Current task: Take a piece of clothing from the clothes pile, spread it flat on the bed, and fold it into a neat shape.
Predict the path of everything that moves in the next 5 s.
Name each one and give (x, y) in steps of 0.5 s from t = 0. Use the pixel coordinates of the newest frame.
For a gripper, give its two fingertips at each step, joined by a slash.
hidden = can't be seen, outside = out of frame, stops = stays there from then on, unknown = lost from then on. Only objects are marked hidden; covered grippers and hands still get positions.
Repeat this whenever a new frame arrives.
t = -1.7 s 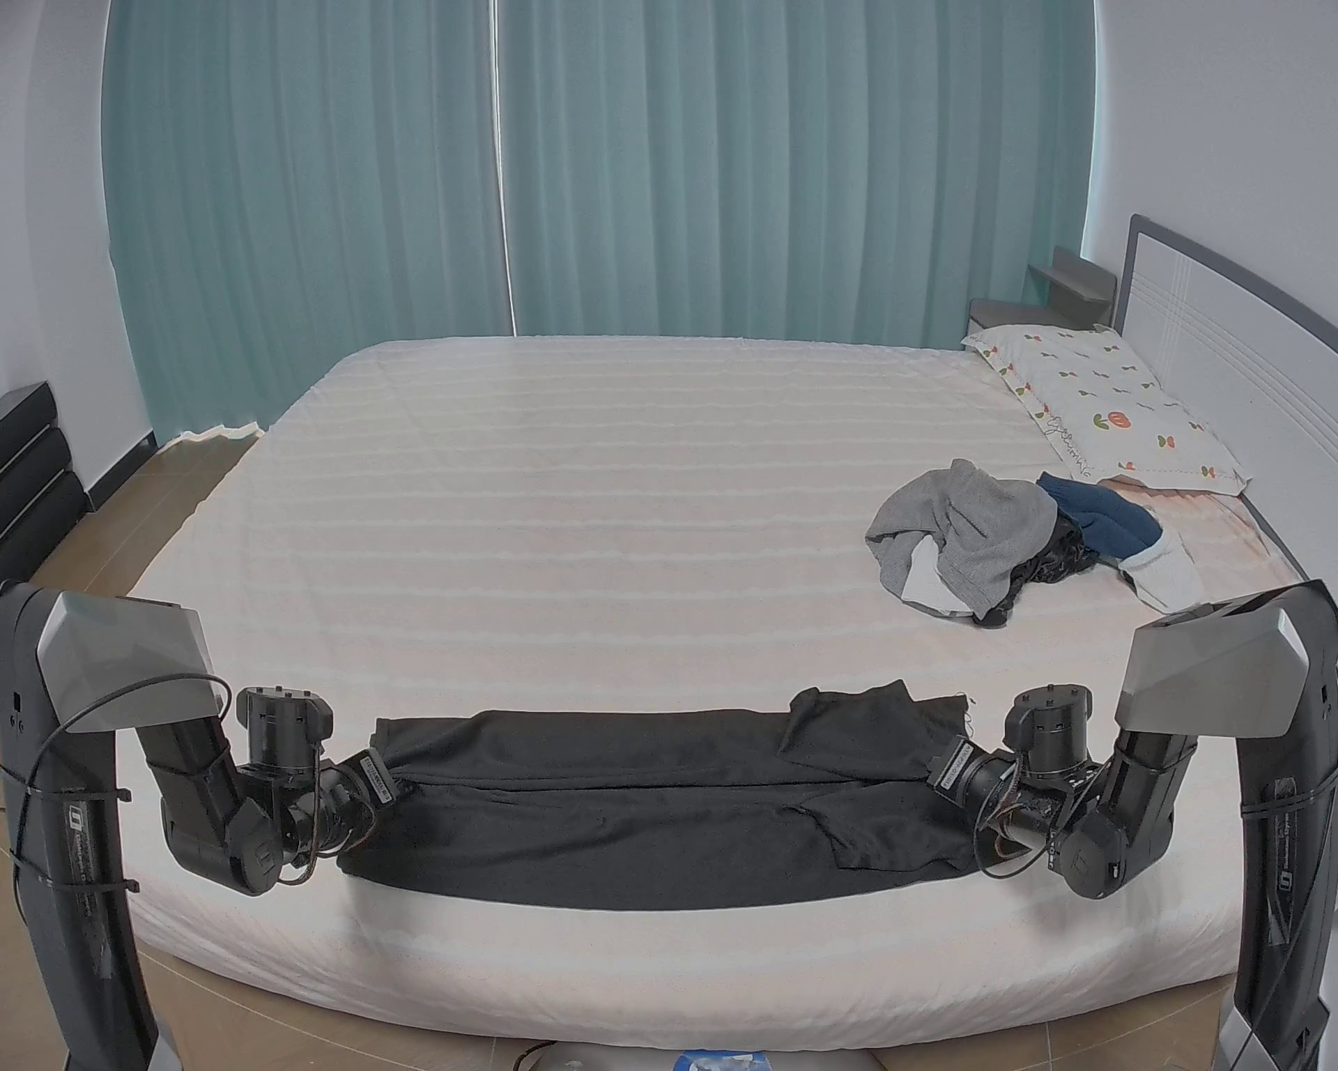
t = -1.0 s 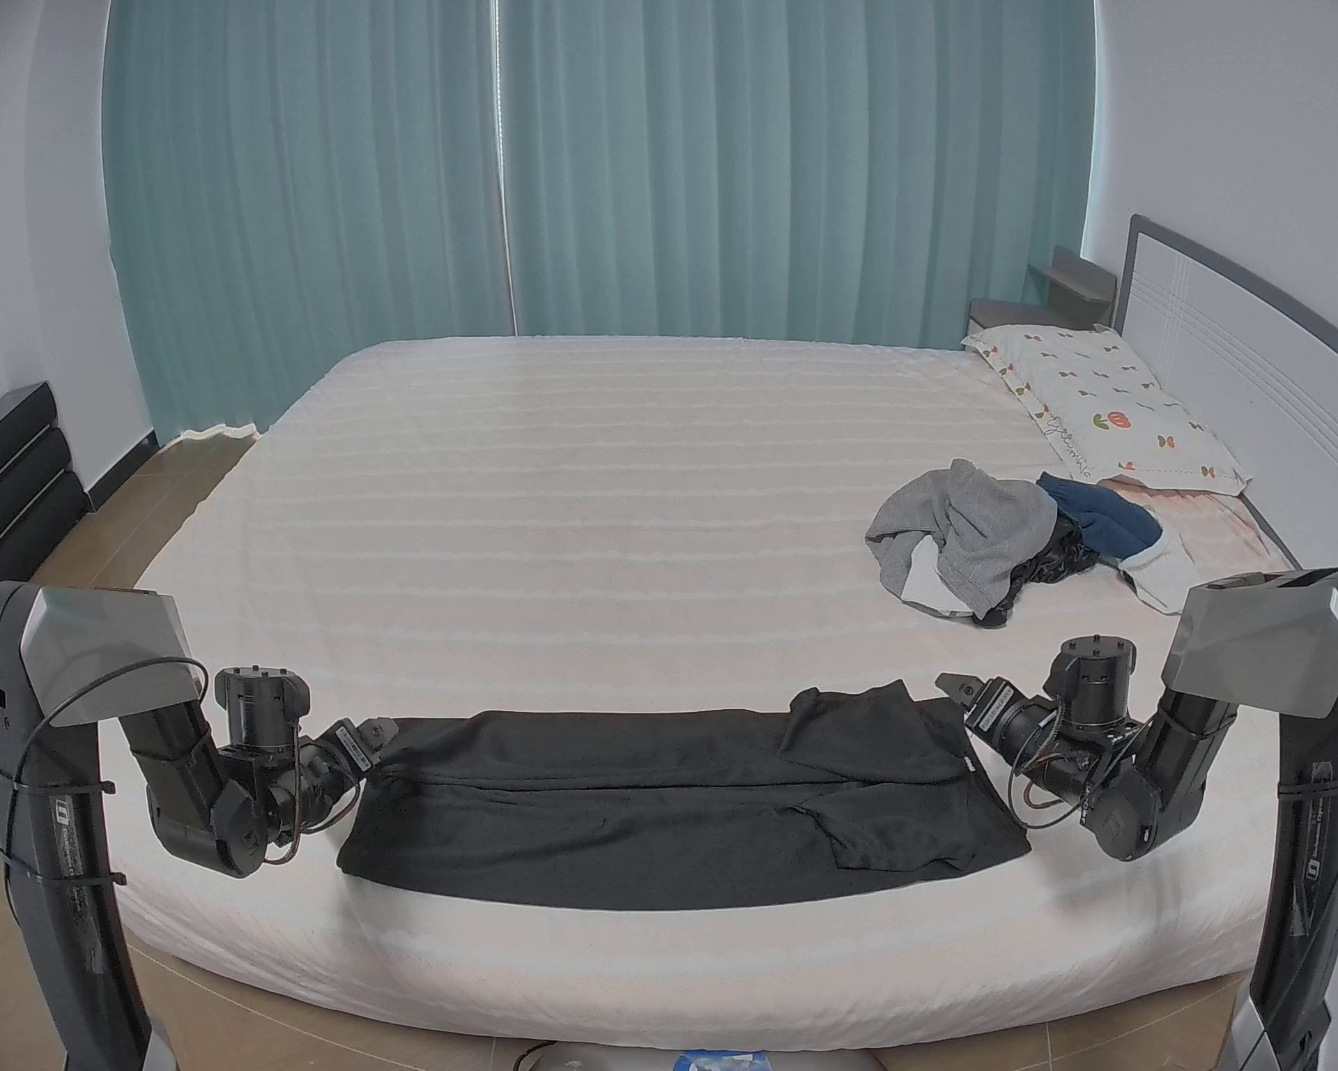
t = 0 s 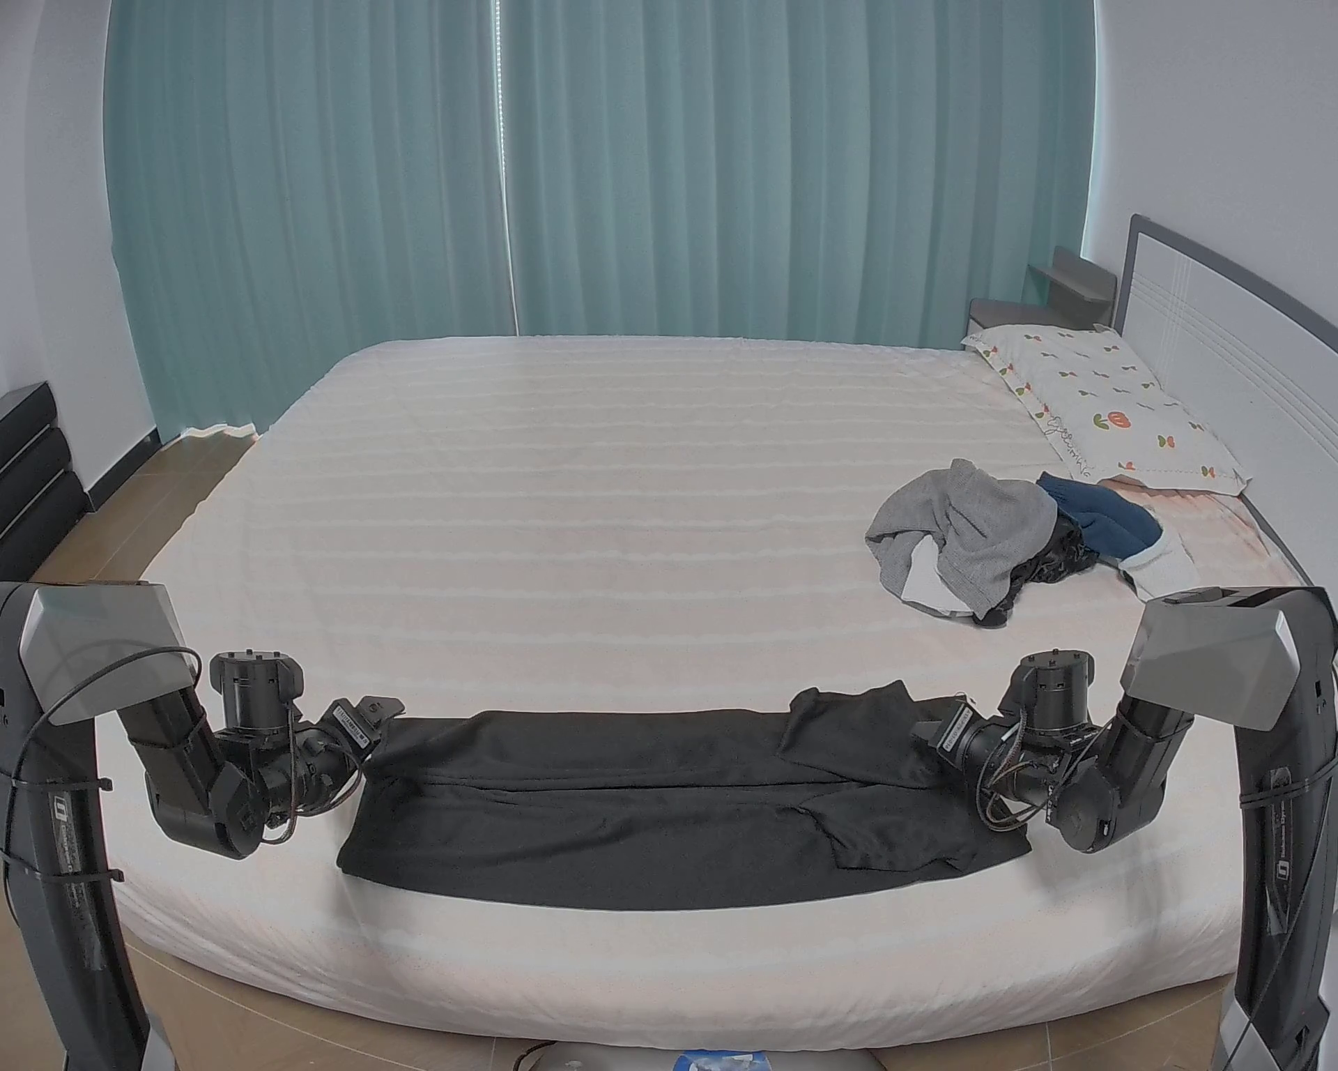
robot's left gripper: (348, 768)/(398, 708) (342, 769)/(391, 709) (342, 756)/(389, 696) (355, 750)/(404, 693) (375, 723)/(378, 720) (367, 714)/(369, 710) (362, 714)/(365, 711) (363, 717)/(366, 714) (363, 718)/(366, 715) (342, 747)/(389, 690) (343, 758)/(387, 700)
robot's right gripper: (918, 719)/(933, 732) (947, 745)/(950, 748) (956, 758)/(962, 761) (956, 692)/(1006, 738) (977, 670)/(1022, 721) (970, 681)/(1013, 732) (958, 670)/(1000, 722) (950, 686)/(963, 701) (965, 680)/(967, 683) (952, 652)/(993, 708) (981, 683)/(1023, 744)

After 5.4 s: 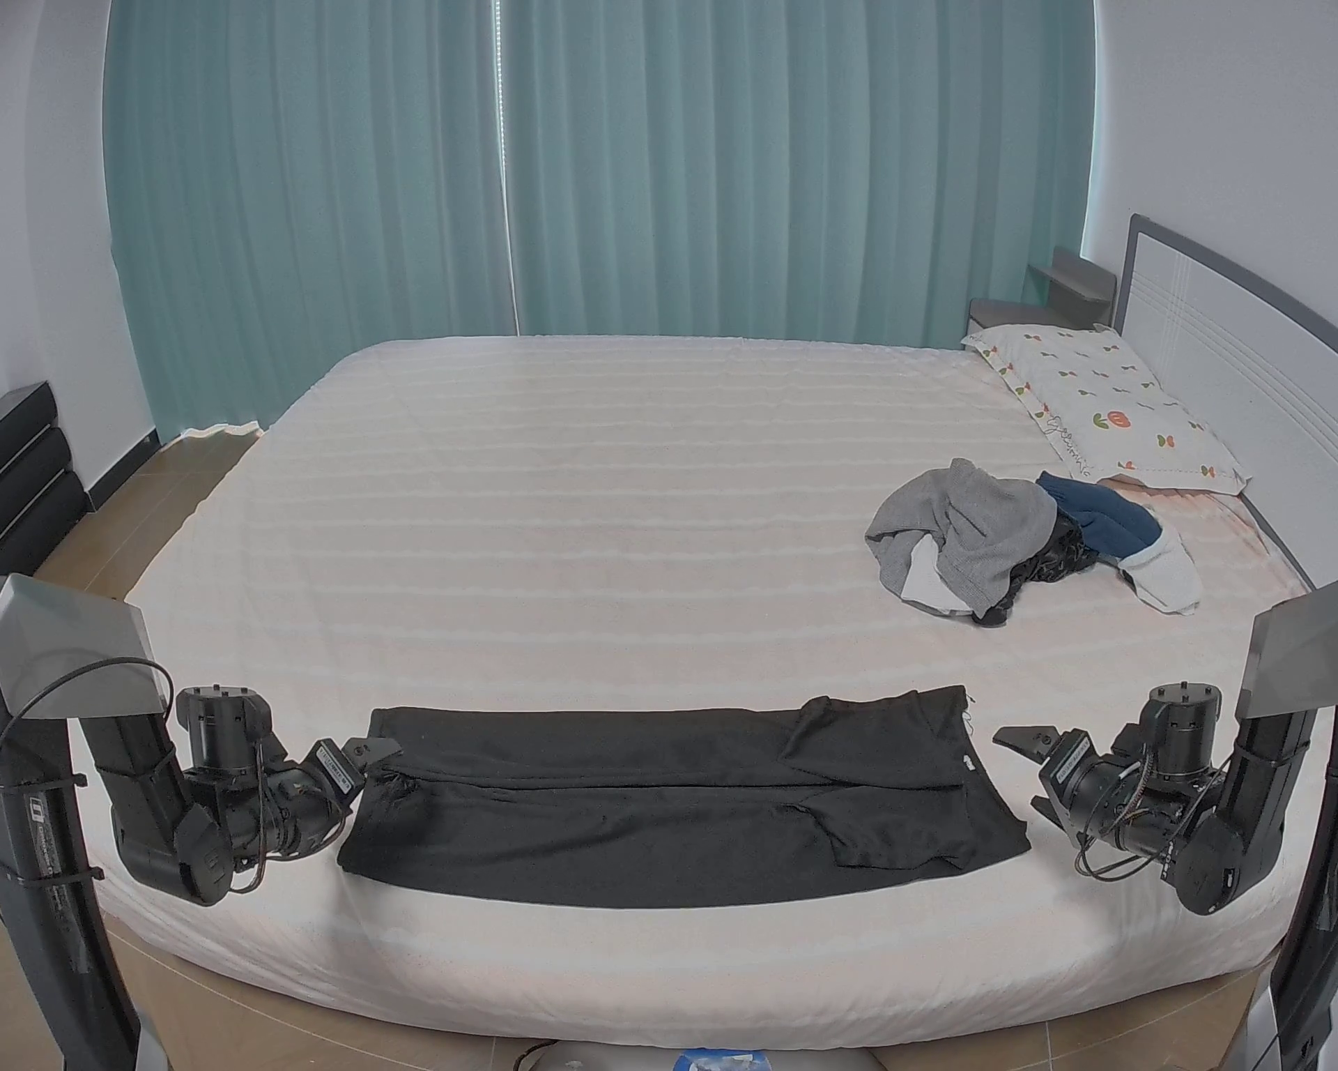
black shirt: (682, 801) (680, 782) stops
robot's left gripper: (349, 807)/(396, 750) (334, 835)/(385, 779) (343, 843)/(400, 801) (353, 846)/(356, 843) (339, 857)/(358, 843) (303, 797)/(355, 743) (329, 742)/(391, 699) (355, 758)/(432, 743) (373, 764)/(446, 742) (405, 753)/(421, 748) (398, 748)/(403, 746)
robot's right gripper: (1002, 728)/(1037, 792) (995, 763)/(1028, 826) (987, 781)/(1021, 842) (987, 783)/(1021, 844) (987, 783)/(1021, 844) (1005, 768)/(1036, 831) (1000, 776)/(1032, 837) (996, 781)/(1029, 842) stops

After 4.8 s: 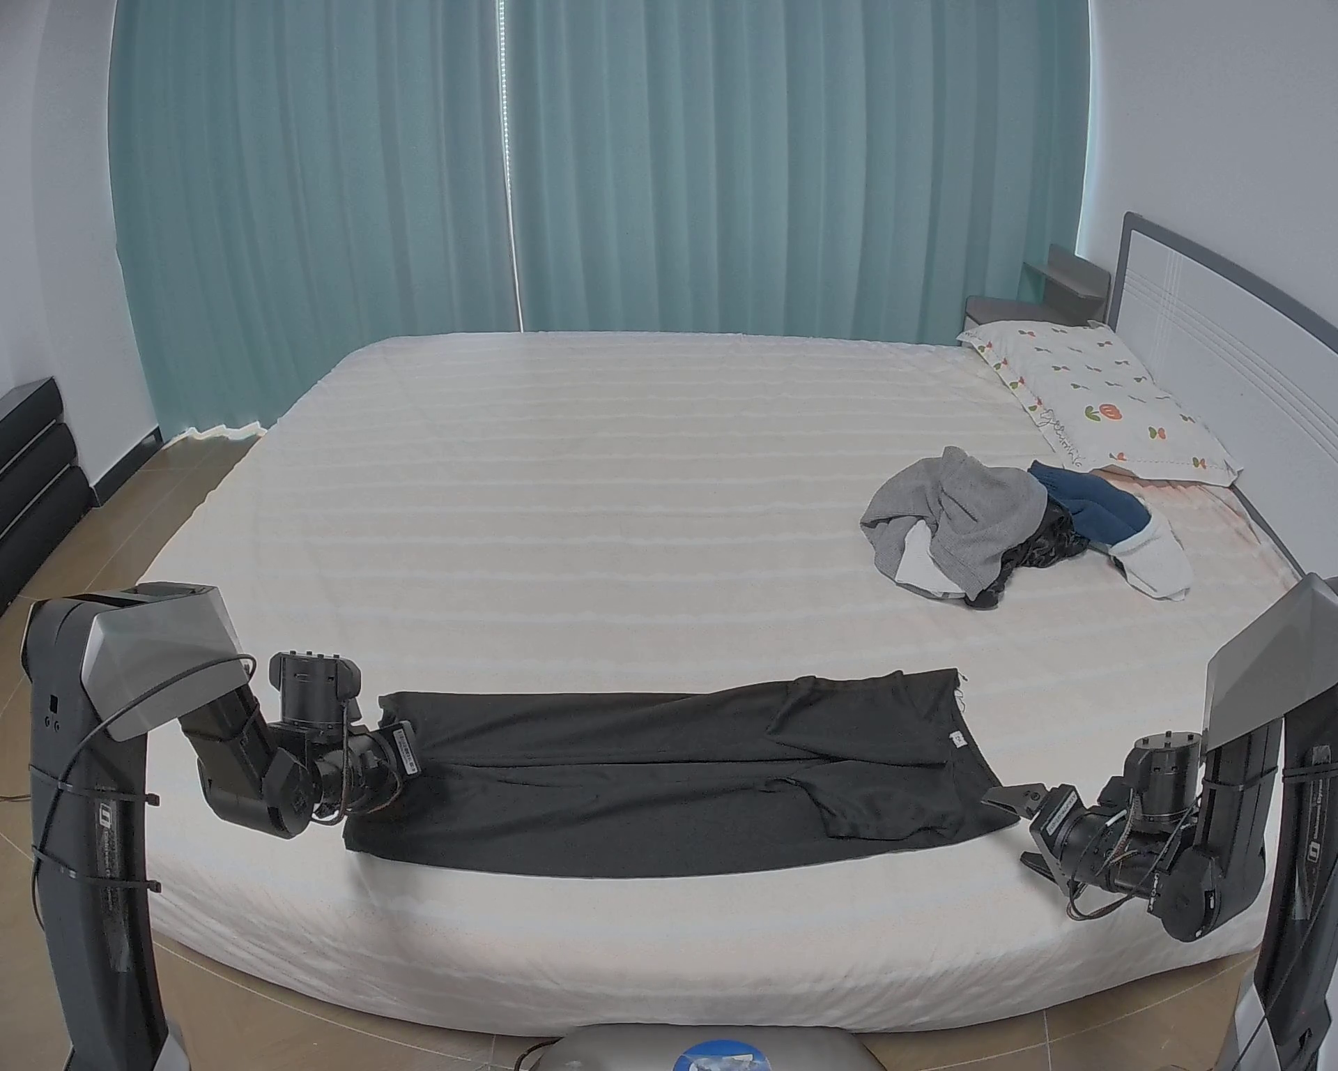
black shirt: (679, 778) (677, 778) (675, 755) (677, 749) (654, 749) (624, 748) (580, 752) (555, 762) (556, 766) (567, 766) (620, 766)
robot's left gripper: (402, 752)/(408, 751) (394, 744)/(399, 742) (398, 737)/(403, 734) (418, 718)/(423, 715) (444, 712)/(450, 709) (543, 665)/(550, 661) (632, 675)/(639, 672) (617, 710)/(691, 676) (592, 702)/(678, 654) (509, 763)/(563, 686) (466, 773)/(512, 692)

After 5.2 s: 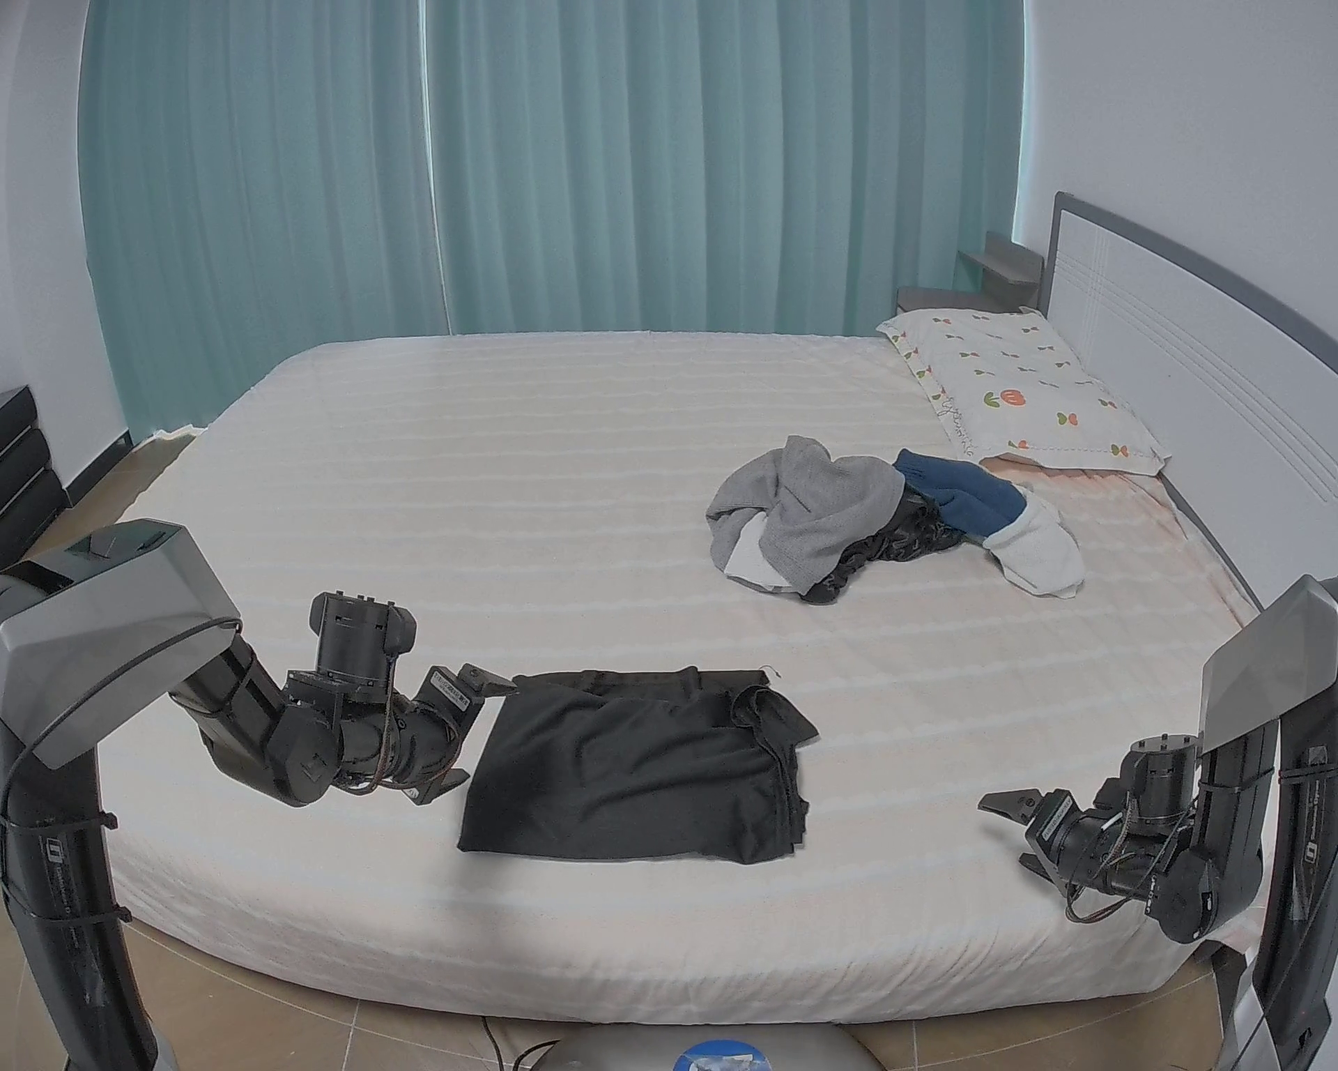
black shirt: (642, 766) (727, 764) (770, 772) (776, 778) (779, 779) (784, 780) (784, 780) (790, 812) stops
robot's right gripper: (986, 794)/(1024, 850) (938, 783)/(980, 833) (923, 768)/(972, 807) (902, 769)/(955, 802) (925, 805)/(929, 806) (960, 815)/(963, 817) (931, 751)/(988, 778) (888, 670)/(940, 709) (893, 687)/(945, 731) (876, 712)/(931, 754) (861, 697)/(914, 737)

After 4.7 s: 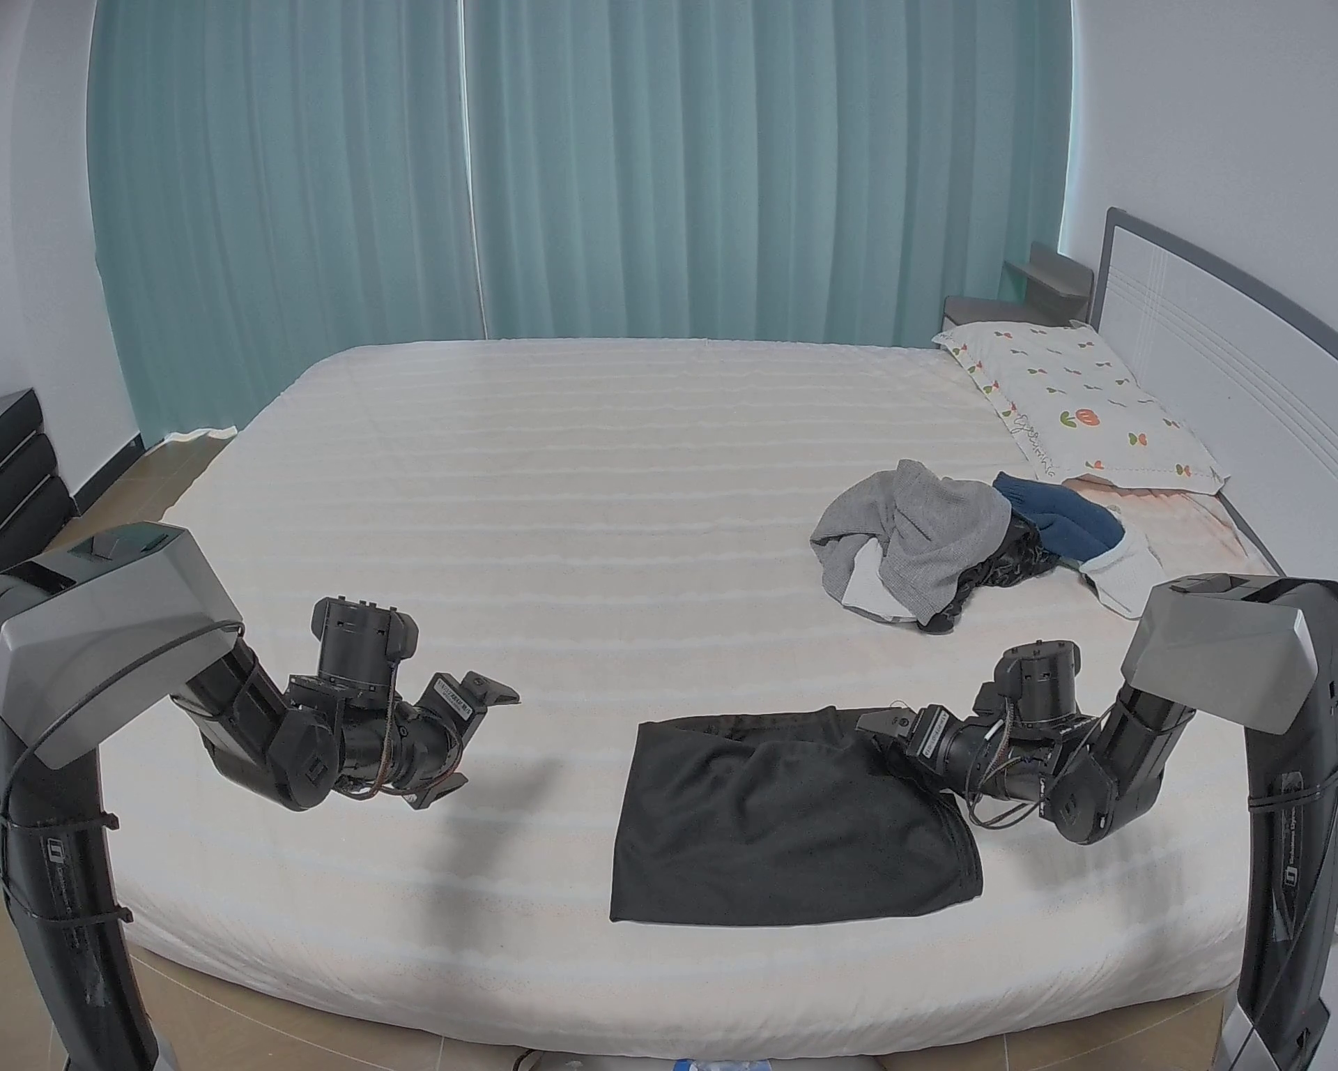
black shirt: (792, 820) (791, 819) (793, 814) (795, 813) (795, 814) (795, 814) (795, 813) (796, 812) (797, 812) (797, 814) (791, 777)
robot's right gripper: (866, 712)/(922, 755) (883, 713)/(895, 722) (924, 688)/(926, 691) (936, 683)/(954, 706) (928, 635)/(973, 692) (904, 649)/(950, 702) (915, 684)/(927, 697) (954, 677)/(956, 680) (956, 672)/(973, 693) (928, 680)/(981, 729) (937, 781)/(993, 816)

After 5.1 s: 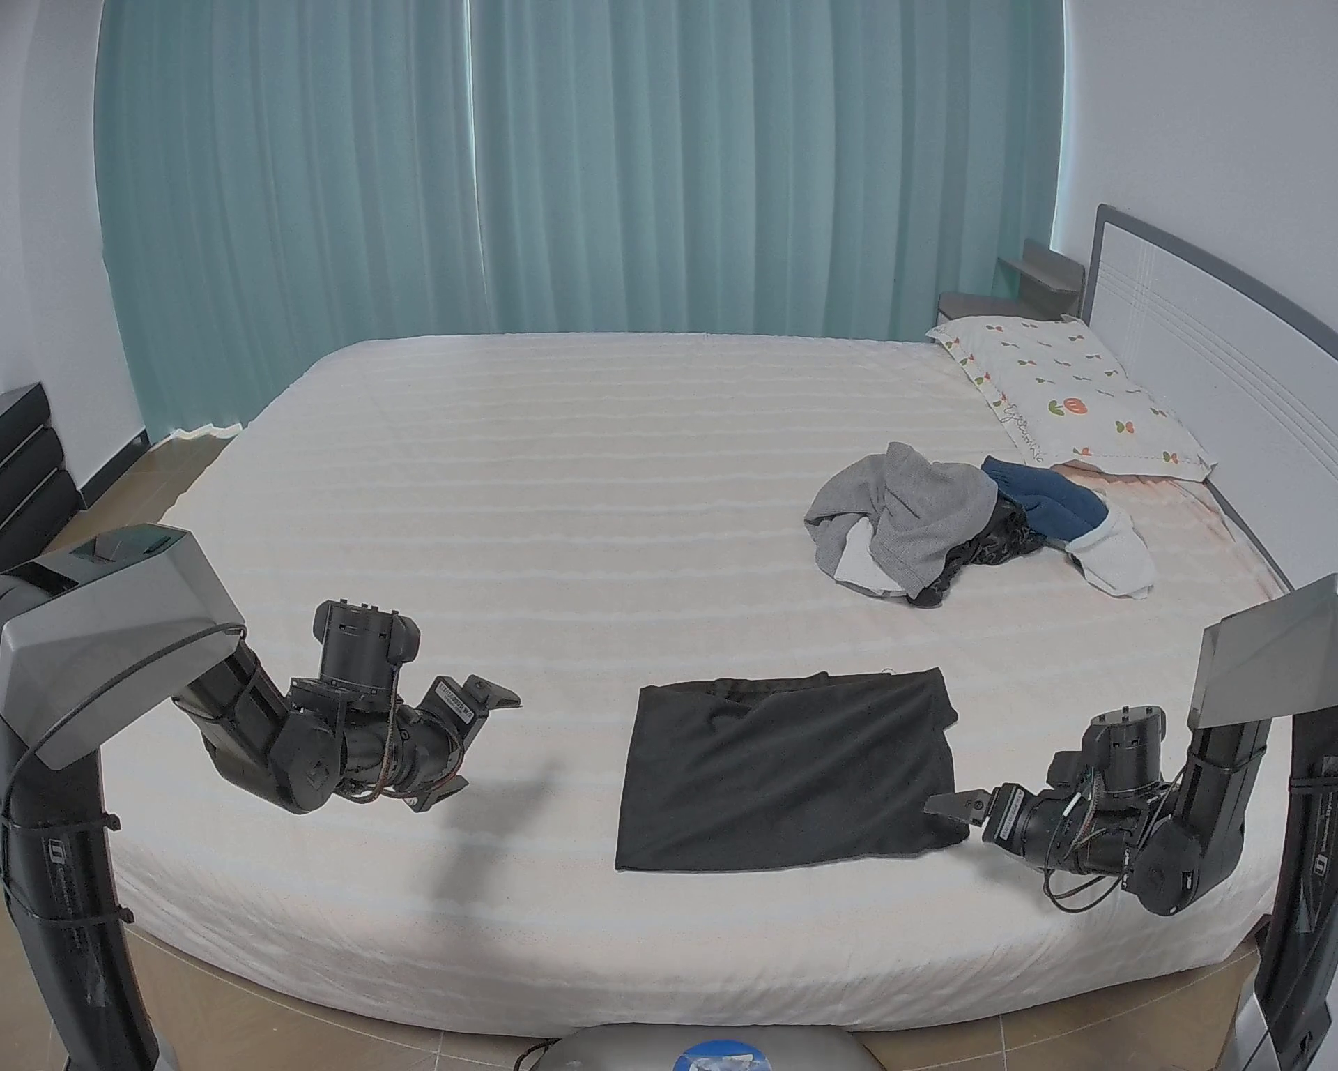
black shirt: (790, 770) (789, 768) (792, 770) (799, 776) (801, 778) (796, 779) (764, 781) (706, 791) (705, 813) stops
robot's left gripper: (465, 780)/(515, 704) (466, 781)/(517, 704) (466, 781)/(517, 704) (466, 781)/(517, 705) (466, 781)/(517, 705) (467, 778)/(517, 701) (481, 773)/(533, 697) (477, 775)/(530, 699) (487, 760)/(546, 693) (521, 730)/(590, 683) (545, 722)/(564, 711)
robot's right gripper: (932, 794)/(989, 827) (942, 818)/(957, 826) (967, 836)/(970, 838) (983, 853)/(987, 854) (973, 858)/(997, 865) (965, 792)/(1016, 827) (958, 780)/(1007, 819) (953, 785)/(1002, 824) (949, 788)/(997, 829) stops

